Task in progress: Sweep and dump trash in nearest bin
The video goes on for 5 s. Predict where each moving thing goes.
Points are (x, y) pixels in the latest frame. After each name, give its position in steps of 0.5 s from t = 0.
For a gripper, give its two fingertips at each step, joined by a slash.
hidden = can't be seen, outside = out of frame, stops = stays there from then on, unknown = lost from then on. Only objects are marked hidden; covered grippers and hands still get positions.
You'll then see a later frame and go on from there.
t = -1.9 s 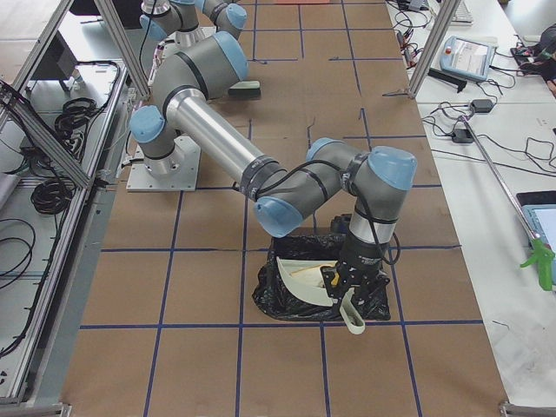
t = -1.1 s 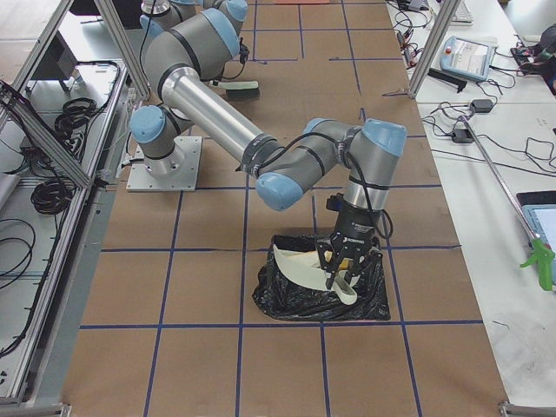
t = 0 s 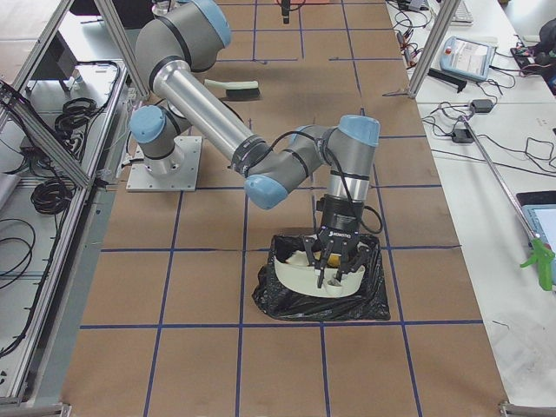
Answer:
pale green dustpan: (319, 276) (317, 274) (318, 259) (322, 237) (327, 207) (339, 158) (360, 125) (367, 98) (362, 80) (353, 81) (346, 83)
robot's left gripper: (288, 10)/(287, 21) outside/(281, 0) outside outside outside stops
robot's right gripper: (319, 289)/(333, 292) (316, 286)/(331, 289) (322, 279)/(336, 280) (330, 266)/(344, 266) (328, 230)/(341, 230) (331, 179)/(343, 180) (336, 133)/(346, 136) (338, 102)/(346, 106) (331, 80)/(336, 85) (323, 75)/(326, 81) (319, 79)/(321, 84)

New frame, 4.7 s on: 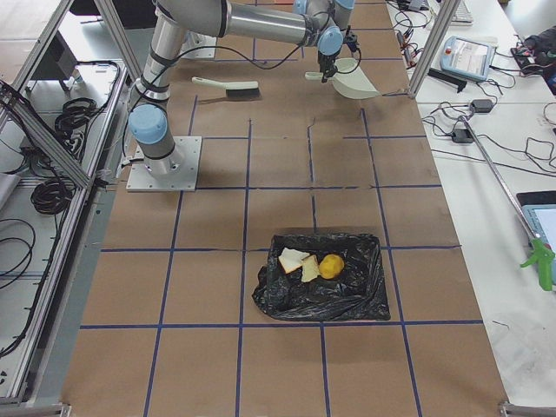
pale green dustpan: (349, 81) (345, 84) (340, 86) (337, 89) stops
robot's right gripper: (322, 77)/(324, 82) (317, 80)/(319, 85) (314, 80)/(315, 85) (311, 81)/(312, 86) (312, 81)/(313, 86) (313, 80)/(314, 86) (316, 72)/(319, 87) (322, 61)/(325, 77) (321, 60)/(328, 77) (299, 60)/(306, 78) (283, 63)/(289, 81)

